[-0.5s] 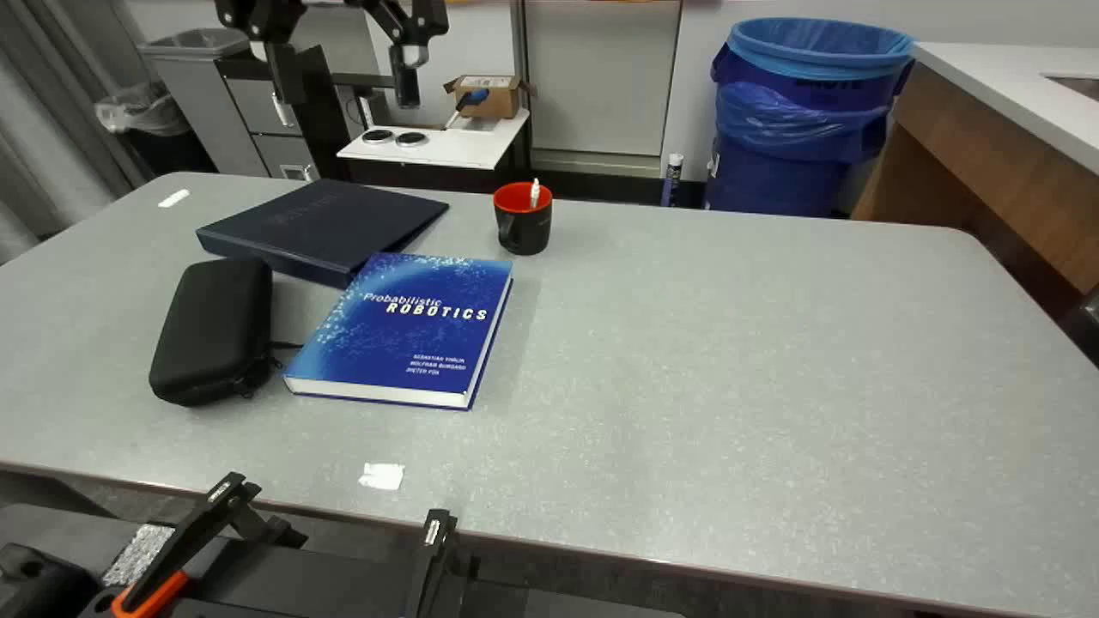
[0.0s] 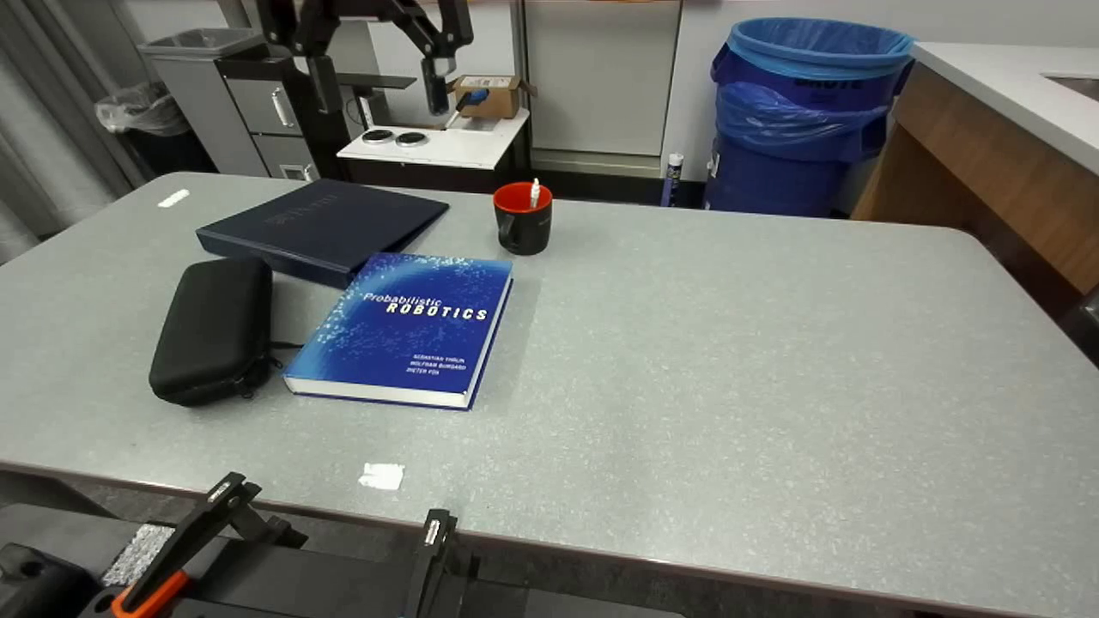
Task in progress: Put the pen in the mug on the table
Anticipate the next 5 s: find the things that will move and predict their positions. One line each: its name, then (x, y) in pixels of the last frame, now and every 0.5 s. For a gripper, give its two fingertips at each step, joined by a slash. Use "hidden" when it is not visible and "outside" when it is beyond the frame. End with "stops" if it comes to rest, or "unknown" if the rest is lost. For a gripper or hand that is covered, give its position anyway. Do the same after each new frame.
white and silver pen: (529, 211) (529, 211) (529, 211) (529, 211) (529, 211) (529, 211) (528, 200) (526, 185) (536, 170) (570, 208) (582, 282)
gripper: (436, 110)/(337, 109) (520, 146)/(441, 142) (548, 148)/(476, 142) (553, 158)/(483, 151) (569, 184)/(509, 175) (567, 190)/(513, 180) (551, 191)/(526, 186) (537, 181)/(531, 180) (530, 117)/(523, 116) (595, 171)/(586, 172) (582, 246)/(576, 246)

